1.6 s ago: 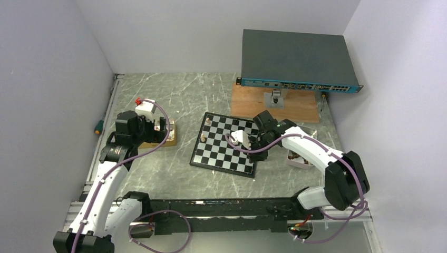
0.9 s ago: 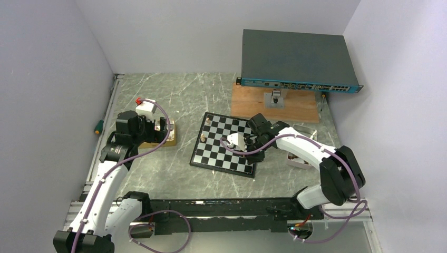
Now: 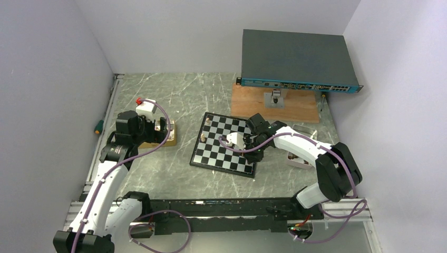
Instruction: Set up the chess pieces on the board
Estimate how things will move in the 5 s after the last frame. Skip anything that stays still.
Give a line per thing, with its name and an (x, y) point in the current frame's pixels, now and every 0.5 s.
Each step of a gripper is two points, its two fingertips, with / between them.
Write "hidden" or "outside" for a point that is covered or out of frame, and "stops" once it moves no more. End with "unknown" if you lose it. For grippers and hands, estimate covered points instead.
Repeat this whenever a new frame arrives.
light wooden chess piece: hidden hidden hidden hidden (152, 138) (152, 138) (152, 138) (150, 135) (147, 129) hidden hidden
robot's left gripper: (147, 126)/(167, 131) (147, 126)/(167, 131) (148, 126)/(168, 131) (157, 130)/(174, 132) (150, 135)/(164, 134) (147, 134)/(154, 133) (150, 137)/(154, 136) (152, 138)/(152, 138) (147, 128)/(147, 128) (158, 129)/(158, 129) (182, 145)/(182, 145)
robot's right gripper: (249, 162)/(249, 159) (250, 163)/(250, 158) (249, 165)/(249, 152) (248, 160)/(249, 146) stops

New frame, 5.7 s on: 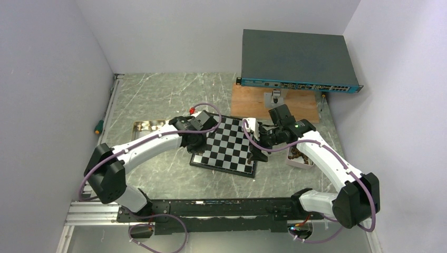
robot's left gripper: (201, 152)/(201, 152) (204, 153)/(204, 153) (204, 153)/(204, 153) (199, 148)/(199, 148) (199, 143)/(199, 143) (201, 144)/(201, 144) (201, 145)/(202, 145) (201, 145)/(203, 145) (199, 144)/(205, 144) (188, 134)/(206, 137) (163, 121)/(181, 123)

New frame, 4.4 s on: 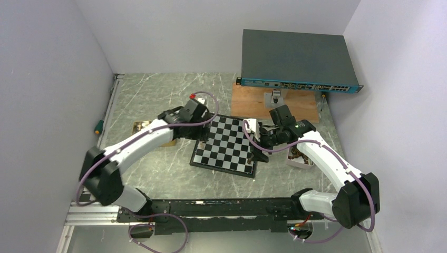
robot's left gripper: (190, 136)/(207, 138) (165, 122)/(184, 124) (153, 126)/(166, 126) (153, 131)/(161, 131) (154, 129)/(159, 129) (155, 128)/(159, 128) (155, 125)/(158, 126) (155, 126)/(155, 126) (152, 121)/(153, 121) (157, 124)/(158, 124) (184, 134)/(184, 134)

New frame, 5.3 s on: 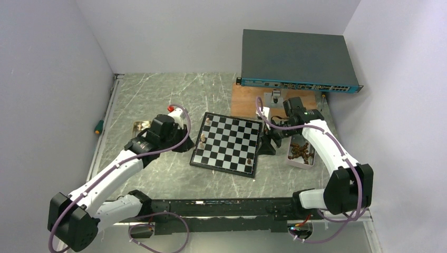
robot's left gripper: (193, 144)/(194, 144) (202, 155)/(203, 155) (208, 158)/(209, 159) (206, 158)/(207, 158) (212, 110)/(213, 110) (216, 110)/(217, 111) (219, 112)/(220, 113) (219, 114)/(220, 114) stops

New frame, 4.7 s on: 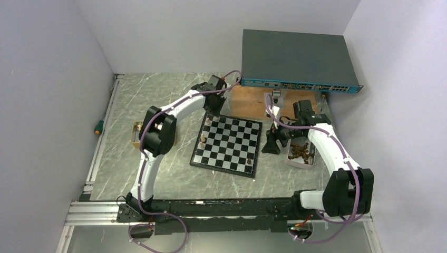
robot's left gripper: (218, 116)/(219, 117) (217, 116)/(219, 117) (214, 115)/(221, 118) (207, 102)/(215, 104) (181, 103)/(189, 103) (159, 125)/(162, 125) (156, 132)/(158, 132) (156, 130)/(158, 130) (155, 134)/(158, 133) (157, 134)/(157, 134) (153, 127)/(153, 127)

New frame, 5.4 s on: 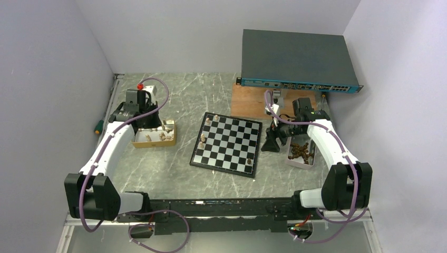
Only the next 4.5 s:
robot's left gripper: (161, 124)/(161, 124) (183, 122)/(183, 122) (200, 121)/(200, 121) (211, 122)/(211, 122) (214, 119)/(214, 119) (217, 121)/(217, 121) stops

